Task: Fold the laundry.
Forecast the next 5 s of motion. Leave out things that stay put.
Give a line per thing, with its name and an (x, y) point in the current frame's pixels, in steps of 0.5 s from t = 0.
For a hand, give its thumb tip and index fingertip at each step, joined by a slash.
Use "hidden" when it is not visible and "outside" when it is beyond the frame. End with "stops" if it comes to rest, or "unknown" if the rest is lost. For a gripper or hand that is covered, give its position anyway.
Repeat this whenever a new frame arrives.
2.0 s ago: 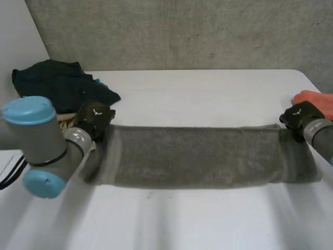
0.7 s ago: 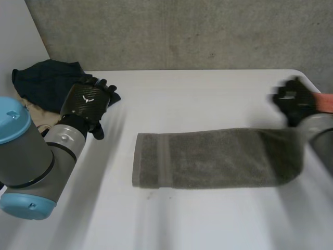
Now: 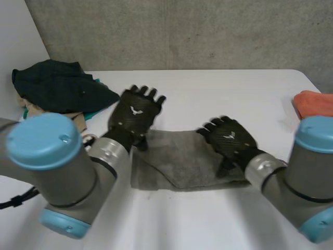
grey towel: (189, 159) (176, 162) (171, 162) (171, 162) (171, 162) (167, 160) (177, 132) (274, 108) (321, 101) (321, 104) (321, 107)
left robot hand: (144, 149)/(164, 98) (118, 151)/(134, 99) (120, 158)/(133, 107) (140, 170)/(150, 120) (171, 153)/(199, 92) (177, 150)/(213, 90) (178, 141)/(215, 79) (186, 123)/(222, 53) (156, 104)/(186, 37) (100, 84)/(120, 31) (44, 65)/(54, 25)
right robot hand: (220, 176)/(198, 131) (178, 196)/(146, 158) (179, 189)/(149, 152) (208, 165)/(188, 125) (194, 194)/(167, 149) (183, 186)/(163, 154) (190, 141)/(178, 114) outside outside outside (258, 69)/(245, 12)

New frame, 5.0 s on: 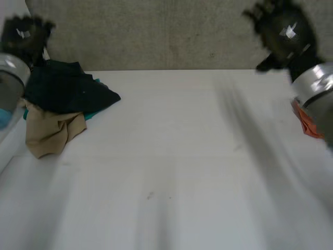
dark navy shorts: (61, 87) (64, 85) (93, 93) (100, 93) (112, 96) (155, 139) (172, 160) (153, 115) (151, 95) (169, 115) (186, 135)
left robot hand: (44, 65)/(54, 25) (57, 68)/(59, 43) (119, 75)/(129, 53) (122, 105)/(130, 72) (123, 92)/(129, 63) (132, 125)/(136, 78) (134, 158)/(137, 111) (127, 90)/(133, 63) (128, 56)/(135, 36) (135, 90)/(143, 66) (143, 124)/(150, 96)
right robot hand: (258, 69)/(245, 12) (250, 124)/(233, 78) (268, 120)/(256, 73) (268, 132)/(256, 88) (268, 138)/(255, 96) (269, 137)/(255, 94) (268, 139)/(254, 96) (270, 135)/(255, 91) (271, 132)/(256, 88) (271, 133)/(256, 90) (271, 135)/(255, 91)

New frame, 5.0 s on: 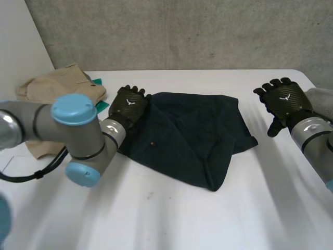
dark navy shorts: (186, 135) (188, 109) (193, 112) (201, 141) (208, 140) (217, 139) (219, 139) (215, 139) (195, 137) (175, 135) (172, 149)
left robot hand: (143, 124)/(150, 96) (192, 90)/(201, 67) (204, 85)/(219, 51) (186, 101)/(203, 53) (202, 85)/(213, 54) (220, 82)/(234, 51) (180, 101)/(192, 63) (155, 136)/(164, 113) (136, 106)/(143, 86) (118, 76)/(122, 59) (117, 71)/(114, 23)
right robot hand: (271, 135)/(255, 91) (278, 127)/(263, 83) (282, 126)/(264, 82) (278, 136)/(255, 93) (274, 148)/(250, 107) (275, 153)/(253, 113) (270, 166)/(249, 117) (266, 185)/(241, 155) (254, 134)/(236, 109) (243, 82)/(231, 62) (223, 77)/(218, 31)

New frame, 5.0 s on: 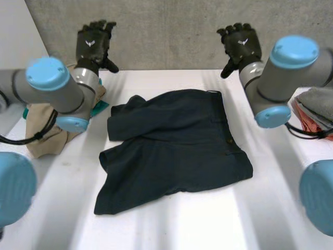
dark navy shorts: (172, 149) (172, 149) (171, 145) (171, 139) (174, 128) (187, 93) (180, 64) (191, 142) (201, 146) (205, 135) (204, 136)
left robot hand: (117, 71)/(114, 23) (122, 185)/(134, 136) (109, 215)/(124, 173) (112, 176)/(123, 151) (96, 128)/(107, 99) (120, 39)/(125, 18) (122, 65)/(127, 44) (124, 180)/(140, 158) (147, 147)/(158, 128) (162, 106)/(174, 72) (161, 121)/(177, 80)
right robot hand: (223, 77)/(218, 31) (255, 173)/(231, 141) (246, 185)/(225, 158) (242, 161)/(226, 139) (273, 112)/(258, 91) (261, 58)/(252, 42) (253, 49)/(246, 32) (275, 157)/(259, 135) (275, 144)/(261, 126) (259, 125)/(246, 89) (256, 170)/(243, 130)

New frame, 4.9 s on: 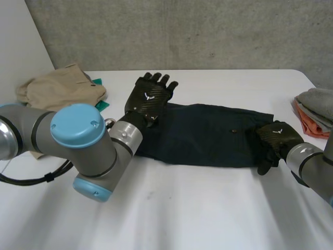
grey towel: (321, 107) (321, 107) (321, 107) (321, 107) (321, 107) (321, 107) (321, 108) (321, 110) (321, 111) (321, 114) (321, 116)
dark navy shorts: (204, 135) (203, 140) (202, 144) (203, 144) (203, 144) (203, 144) (221, 136) (267, 116) (312, 97) (320, 93) (318, 94)
left robot hand: (160, 122)/(176, 83) (162, 113)/(178, 66) (163, 104)/(180, 48) (173, 136)/(185, 89) (180, 138)/(193, 94) (194, 124)/(225, 70) (215, 140)/(263, 75) (216, 136)/(265, 66) (218, 132)/(267, 58) (224, 127)/(274, 47) (199, 83)/(245, 26)
right robot hand: (261, 173)/(251, 133) (234, 158)/(214, 116) (207, 143)/(178, 99) (227, 150)/(207, 112) (244, 144)/(227, 106) (241, 147)/(225, 105) (225, 172)/(214, 133) outside outside outside outside

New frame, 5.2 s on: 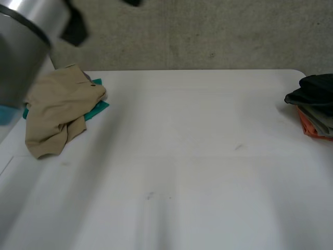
tan shorts: (58, 108) (58, 108) (82, 74) (127, 114) (171, 154) (198, 178) (198, 173) (194, 136) (185, 79) (175, 90) (180, 115)
left robot hand: (138, 3)/(174, 0) (61, 114)/(65, 77) (78, 51)/(83, 34) (102, 111)/(110, 79) (125, 170)/(136, 123) (133, 182)/(144, 132) (126, 144)/(135, 105) (130, 143)/(139, 105) outside outside (126, 64)/(129, 19)
right robot hand: outside (240, 163)/(214, 121) (250, 161)/(227, 118) (256, 170)/(231, 127) (263, 178)/(234, 136) (249, 166)/(225, 128) (221, 121)/(208, 95) (242, 64)/(230, 49) (286, 5)/(276, 0) outside (238, 71)/(235, 31)

